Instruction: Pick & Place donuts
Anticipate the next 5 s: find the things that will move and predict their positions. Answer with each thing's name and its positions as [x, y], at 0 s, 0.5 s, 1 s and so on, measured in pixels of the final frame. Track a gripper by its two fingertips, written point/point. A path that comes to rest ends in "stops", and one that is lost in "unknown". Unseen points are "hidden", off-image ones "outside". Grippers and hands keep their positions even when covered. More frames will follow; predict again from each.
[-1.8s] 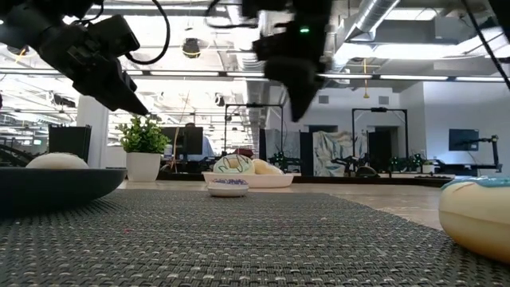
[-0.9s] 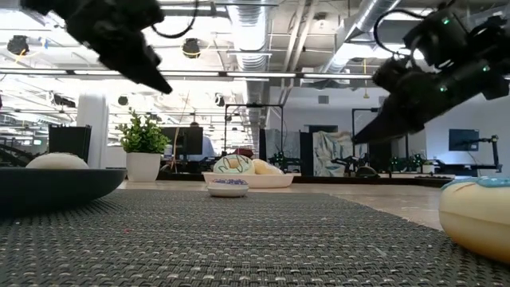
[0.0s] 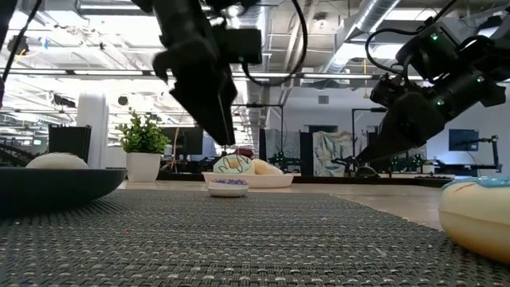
small white donut with purple sprinkles: [228, 188] [228, 188] [229, 188] [230, 188] [231, 188] [232, 188] [232, 188] [232, 188] [231, 187] [230, 186] [229, 163]
robot's left gripper: [235, 145]/[227, 145] [239, 185]/[236, 187] [233, 201]/[230, 207] [235, 199]/[233, 205] [236, 197]/[235, 201] [235, 197]/[237, 200] [236, 194]/[240, 198] [236, 189]/[239, 194] [235, 190]/[237, 194] [236, 189]/[238, 193] [238, 166]/[241, 169]

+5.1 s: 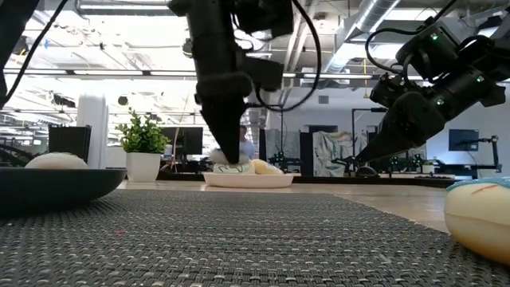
small white donut with purple sprinkles: [229, 157] [180, 121] [77, 118] [9, 124] hidden hidden hidden hidden hidden hidden hidden
robot's left gripper: [233, 160]/[234, 163] [211, 99]/[209, 98] [89, 126]/[84, 123] outside outside outside outside outside outside [86, 99]/[79, 90] [150, 91]/[150, 91]

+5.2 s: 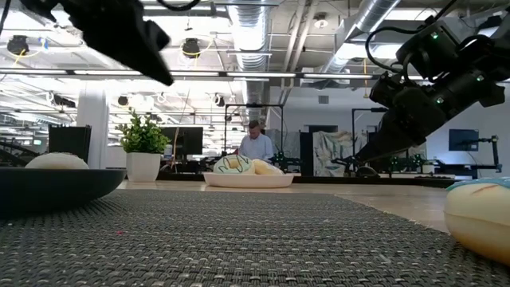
robot's left gripper: [173, 82]/[172, 82] [190, 116]/[190, 116] [179, 104]/[179, 104] [180, 100]/[180, 100] [186, 103]/[186, 103] stops
robot's right gripper: [356, 160]/[356, 160] [371, 147]/[371, 147] [495, 113]/[495, 113] outside outside outside outside outside outside outside [319, 75]/[326, 92]

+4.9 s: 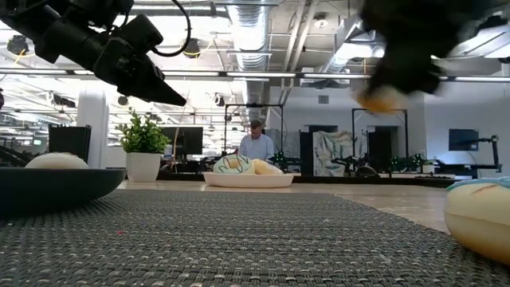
small donut with green topping: [380, 99] [178, 53] [94, 90] [14, 142] hidden hidden hidden hidden hidden hidden hidden
robot's left gripper: [187, 103]/[187, 103] [186, 94]/[186, 94] [182, 97]/[182, 97] [176, 97]/[176, 97] [174, 96]/[174, 96] [174, 95]/[174, 95] [174, 95]/[174, 95] [167, 93]/[167, 93] [171, 75]/[171, 75] [148, 85]/[148, 85] [126, 63]/[126, 63]
robot's right gripper: [368, 105]/[375, 118] [163, 52]/[178, 66] [18, 94]/[52, 111] outside/[35, 128] [8, 118]/[60, 142] [44, 126]/[85, 147] [164, 112]/[180, 126] [304, 125]/[299, 126] [401, 103]/[400, 105] [418, 101]/[418, 101] [425, 107]/[425, 107]

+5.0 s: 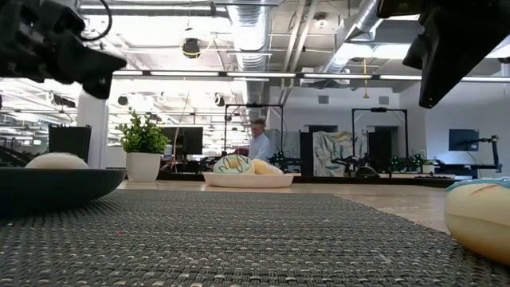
blue frosted donut: [499, 222] [499, 222] [499, 222] [499, 222] [499, 222] [499, 222] [496, 217] [418, 141] [307, 110] [266, 146] [266, 163]
robot's left gripper: [126, 63]/[126, 63] [128, 79]/[128, 79] stops
robot's right gripper: [425, 107]/[425, 107] [392, 92]/[392, 92] [415, 68]/[415, 68] [442, 112]/[439, 113] outside/[471, 123] outside/[483, 195] outside/[497, 227] [471, 171]/[452, 173] [288, 102]/[293, 104] [275, 159]/[279, 158] [265, 156]/[270, 155]

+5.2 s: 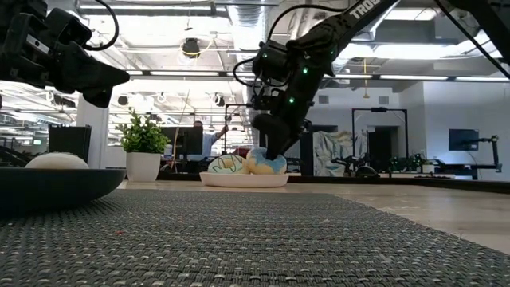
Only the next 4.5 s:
robot's right gripper: [268, 161]/[273, 159] [264, 163]/[273, 159] [268, 163]/[277, 159] [277, 151]/[285, 148] [305, 127]/[306, 128] [342, 106]/[342, 106] [357, 96]/[357, 96] [374, 94]/[374, 94] [396, 87]/[396, 87] [408, 70]/[408, 70]

